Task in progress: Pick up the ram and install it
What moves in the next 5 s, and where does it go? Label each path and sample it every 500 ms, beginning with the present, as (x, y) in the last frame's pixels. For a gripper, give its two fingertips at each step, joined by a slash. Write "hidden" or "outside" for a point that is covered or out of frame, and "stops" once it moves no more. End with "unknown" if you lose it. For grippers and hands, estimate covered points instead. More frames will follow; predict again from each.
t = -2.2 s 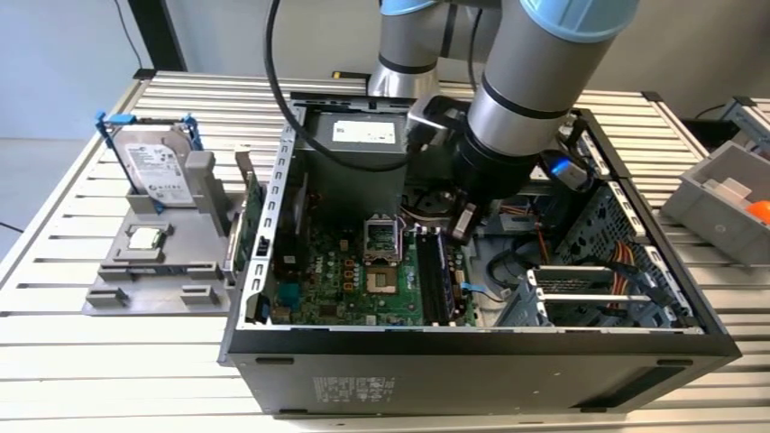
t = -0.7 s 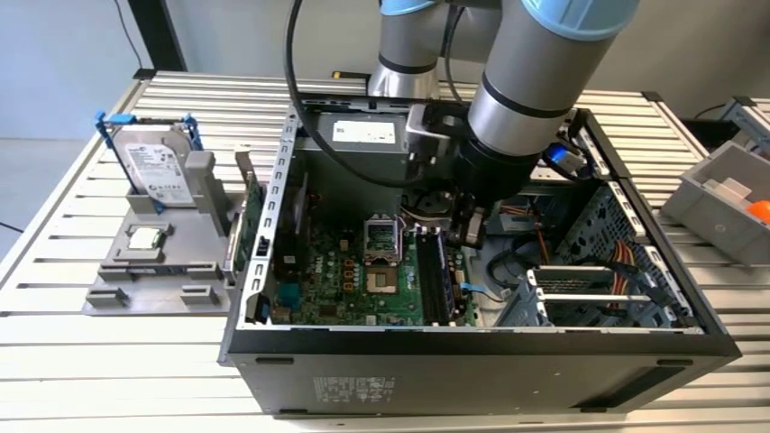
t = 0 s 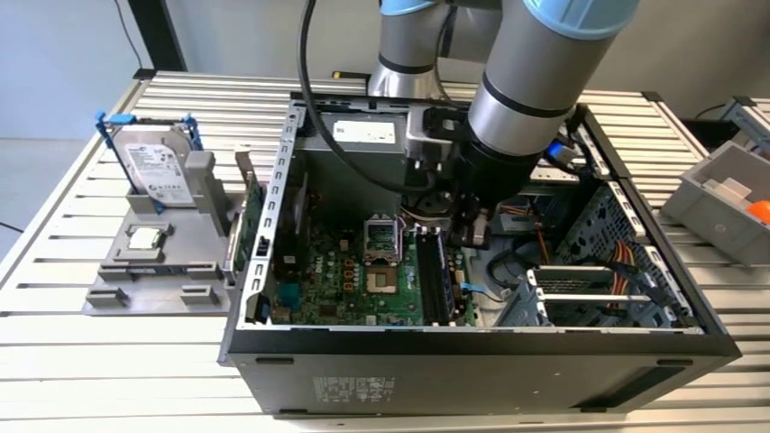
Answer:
gripper: (451, 245)/(451, 245) (451, 245)/(451, 245) (451, 246)/(451, 246) (452, 250)/(452, 250) (451, 261)/(451, 261) (445, 265)/(445, 265) (442, 268)/(442, 268) (441, 272)/(441, 272) (440, 274)/(440, 274) (442, 267)/(442, 267) (446, 257)/(446, 257)

